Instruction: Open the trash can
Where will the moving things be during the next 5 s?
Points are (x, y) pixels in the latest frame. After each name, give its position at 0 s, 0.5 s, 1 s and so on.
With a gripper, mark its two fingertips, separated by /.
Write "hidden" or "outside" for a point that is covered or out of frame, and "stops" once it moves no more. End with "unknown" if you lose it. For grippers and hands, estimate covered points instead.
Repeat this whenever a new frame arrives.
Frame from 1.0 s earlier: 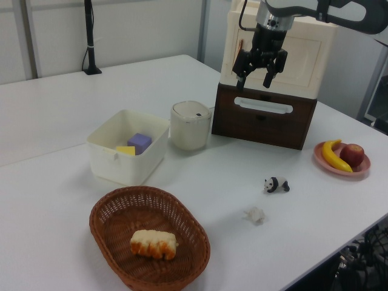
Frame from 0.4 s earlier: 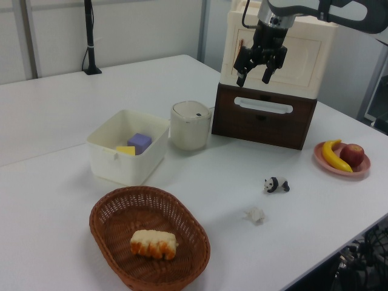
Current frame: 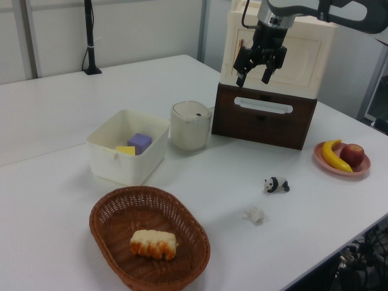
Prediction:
gripper: (264, 82)/(240, 85) (254, 86)/(243, 87) (242, 82)/(241, 82) (213, 84)/(213, 84) (204, 88)/(204, 88) (199, 93)/(199, 93) (196, 101)/(196, 101) (196, 104)/(196, 104) (196, 110)/(196, 110) (197, 113)/(196, 113) (196, 113)/(196, 113)

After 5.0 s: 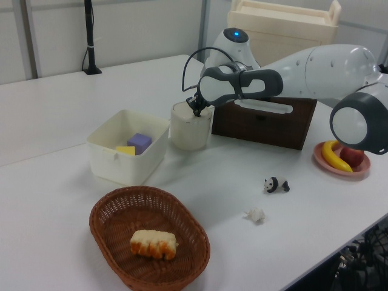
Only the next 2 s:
small cream lidded trash can: (191, 126) (196, 116) stops
gripper: (196, 113)/(196, 113) (204, 110)/(204, 110) (225, 104)/(225, 104) (237, 114)/(222, 118) (260, 100)/(238, 106)

